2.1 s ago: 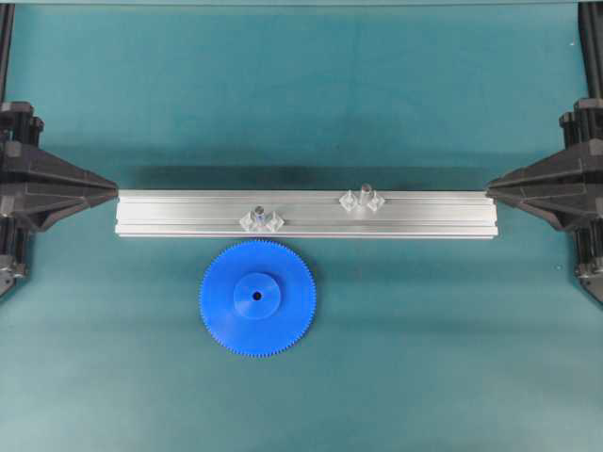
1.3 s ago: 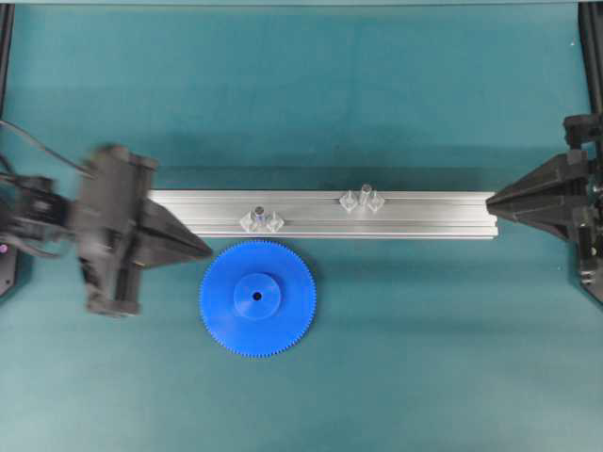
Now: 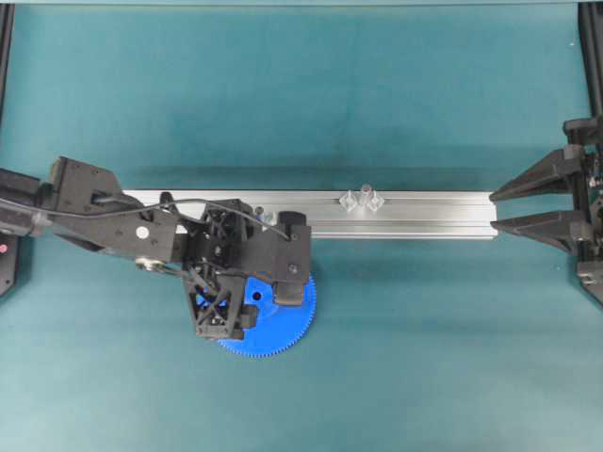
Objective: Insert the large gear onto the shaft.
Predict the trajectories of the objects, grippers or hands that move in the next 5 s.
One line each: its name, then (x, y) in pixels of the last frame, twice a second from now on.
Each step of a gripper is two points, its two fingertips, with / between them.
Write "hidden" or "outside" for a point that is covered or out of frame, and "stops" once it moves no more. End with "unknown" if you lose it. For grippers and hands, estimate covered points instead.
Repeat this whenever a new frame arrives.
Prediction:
robot's left gripper: (266, 255)/(259, 317) (271, 260)/(265, 321) (265, 260)/(259, 320) (262, 270)/(254, 330) (262, 270)/(254, 331) (259, 270)/(250, 331) (264, 273)/(255, 334) (265, 254)/(261, 314) (267, 263)/(261, 324) (265, 267)/(258, 328) (269, 263)/(264, 323)
robot's right gripper: (498, 228)/(495, 192) (501, 228)/(498, 193) (502, 228)/(500, 193) (503, 229)/(500, 193) (506, 229)/(503, 193) (507, 229)/(504, 193) stops

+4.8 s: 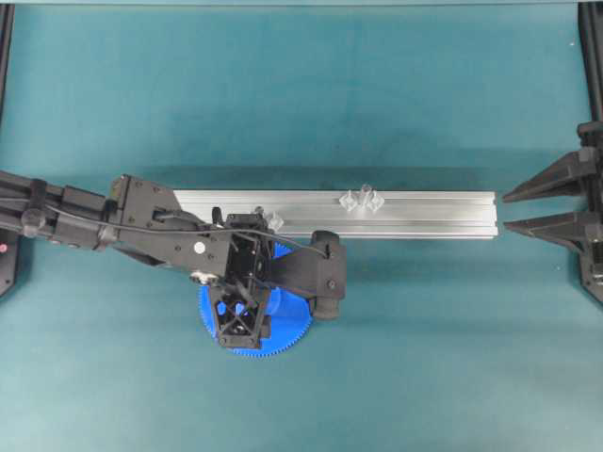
large blue gear: (257, 298) (257, 298) (257, 298) (257, 298) (257, 298) (255, 297) (254, 295) (262, 288) (300, 264) (344, 224) (364, 198)
robot's left gripper: (269, 262)/(264, 323) (270, 262)/(265, 322) (270, 273)/(265, 333) (265, 275)/(260, 336) (253, 263)/(247, 322) (251, 268)/(246, 318) (253, 265)/(246, 316) (275, 259)/(267, 312) (311, 227)/(301, 283) (359, 191)/(346, 246) (387, 168)/(373, 221)
robot's right gripper: (512, 229)/(508, 194) (512, 229)/(509, 194) (513, 229)/(510, 194) (517, 228)/(513, 193) (517, 229)/(513, 193) (517, 228)/(514, 193) (517, 228)/(514, 193) (518, 228)/(515, 193) (520, 228)/(517, 193) (525, 227)/(521, 192) (527, 226)/(523, 191)

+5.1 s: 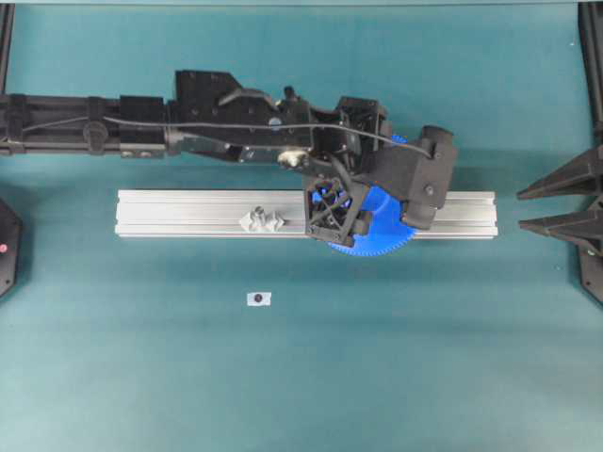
robot's left gripper: (387, 166)/(372, 219) (389, 163)/(373, 216) (402, 164)/(384, 215) (392, 151)/(377, 201) (363, 153)/(349, 204) (380, 159)/(365, 210) (390, 160)/(375, 211) (377, 152)/(365, 208) (376, 154)/(364, 208) (375, 153)/(363, 208) (389, 150)/(376, 209)

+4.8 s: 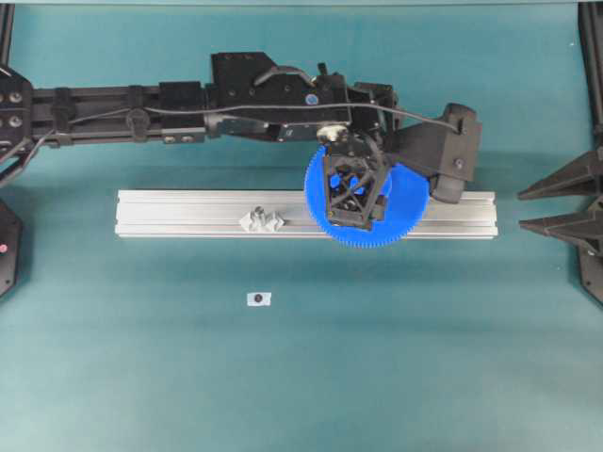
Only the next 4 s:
robot's left gripper: (387, 148)/(375, 207) (389, 156)/(376, 214) (388, 162)/(375, 220) (407, 158)/(393, 218) (388, 153)/(385, 174) (383, 161)/(382, 164) (380, 179)/(379, 182) (370, 163)/(370, 166) (320, 145)/(320, 148)
robot's right gripper: (529, 226)/(525, 191) (529, 226)/(525, 191) (529, 226)/(525, 191) (529, 226)/(525, 191) (529, 226)/(525, 191) (529, 226)/(525, 191) (529, 226)/(525, 191) (529, 226)/(526, 191) (544, 224)/(540, 189)

